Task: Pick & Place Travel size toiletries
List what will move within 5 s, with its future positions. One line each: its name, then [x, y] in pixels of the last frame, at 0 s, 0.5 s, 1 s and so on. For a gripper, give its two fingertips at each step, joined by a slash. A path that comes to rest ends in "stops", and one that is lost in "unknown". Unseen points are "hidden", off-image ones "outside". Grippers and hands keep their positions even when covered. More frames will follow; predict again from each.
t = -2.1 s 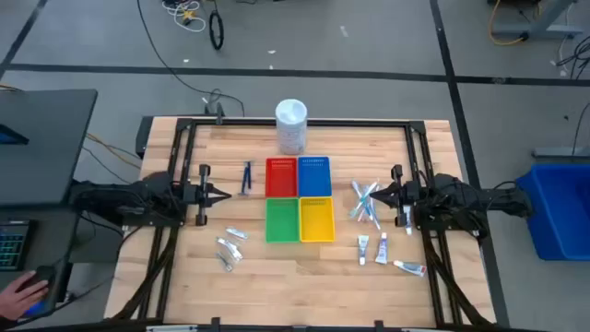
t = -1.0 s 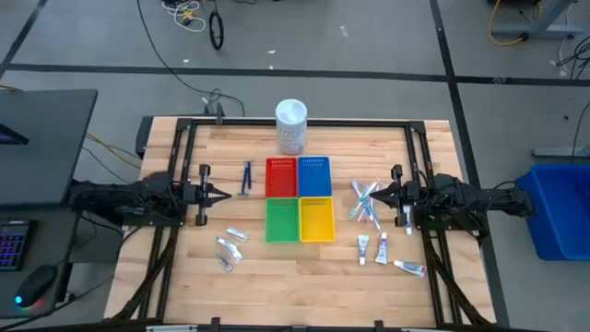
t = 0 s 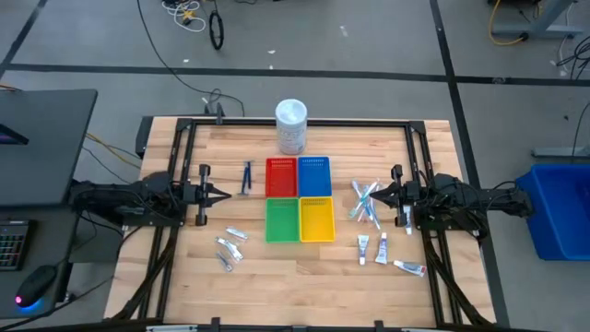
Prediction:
robot's left gripper: [231, 196]/[231, 197] [231, 196]/[231, 197] [231, 196]/[231, 197] [225, 198]/[225, 199] [216, 187]/[216, 188] [223, 184]/[223, 185] [241, 180]/[241, 181] [255, 176]/[255, 177] [265, 171]/[265, 172] [269, 179]/[269, 180] [263, 182]/[264, 183]

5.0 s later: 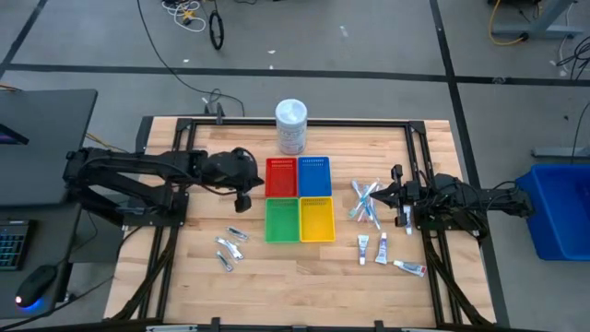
robot's left gripper: [263, 182]/[263, 183] [256, 178]/[256, 179] [248, 170]/[248, 171] [248, 175]/[249, 176] [239, 174]/[243, 177] [235, 177]/[247, 182] [236, 181]/[248, 186] [236, 182]/[248, 186] [238, 180]/[250, 183] [239, 185]/[251, 187] [234, 184]/[244, 187]

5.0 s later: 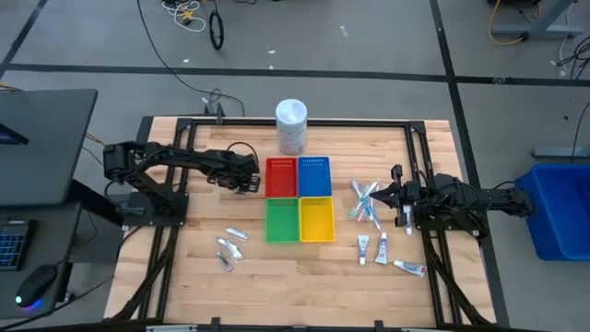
blue disposable razor: [242, 181] [242, 180] hidden hidden hidden hidden hidden [255, 168] [267, 162] [277, 160] [283, 162]
robot's left gripper: [234, 184]/[244, 187] [235, 188]/[242, 190] [233, 188]/[239, 190] [234, 189]/[238, 190] [235, 189]/[237, 189] [230, 189]/[233, 190] [234, 184]/[236, 185] [247, 178]/[249, 179] [263, 172]/[265, 174] [272, 170]/[274, 171] [280, 174]/[281, 175]

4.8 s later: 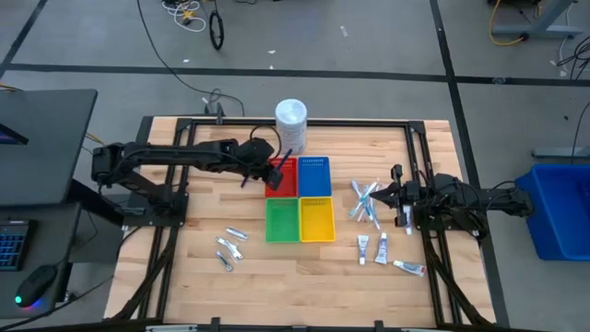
blue disposable razor: [282, 162] [284, 162] [283, 167] [283, 173] [281, 179] stops
robot's left gripper: [277, 173]/[279, 174] [280, 173]/[281, 174] [278, 176]/[280, 178] [277, 180]/[280, 181] [277, 181]/[280, 182] [278, 181]/[280, 182] [263, 174]/[266, 175] [252, 173]/[257, 175] [244, 171]/[254, 176] [240, 160]/[250, 165] [239, 162]/[248, 168]

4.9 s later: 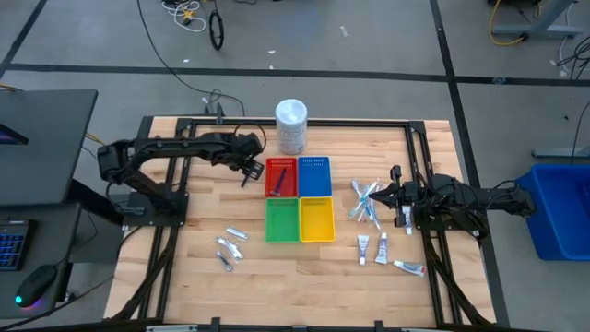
blue disposable razor: [249, 175] [249, 175] [249, 175] [249, 175] [249, 175] [249, 175] hidden hidden hidden hidden [279, 171]
robot's left gripper: [239, 162]/[248, 167] [238, 170]/[248, 175] [243, 171]/[251, 177] [243, 174]/[251, 179] [246, 176]/[249, 178] [246, 176]/[249, 177] [244, 176]/[246, 177] [242, 173]/[244, 174] [257, 167]/[259, 168] [268, 167]/[270, 168] [276, 174]/[278, 175]

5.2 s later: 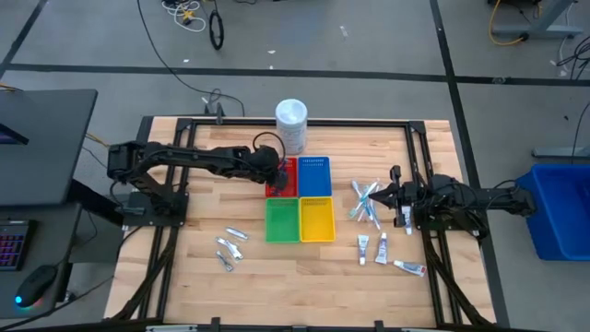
robot's left gripper: [276, 175]/[278, 176] [275, 176]/[278, 177] [273, 176]/[281, 180] [274, 177]/[280, 180] [276, 178]/[278, 179] [277, 178]/[277, 178] [281, 178]/[281, 178] [260, 212]/[260, 212] [246, 223]/[246, 223] [233, 232]/[233, 232] [231, 232]/[230, 233]

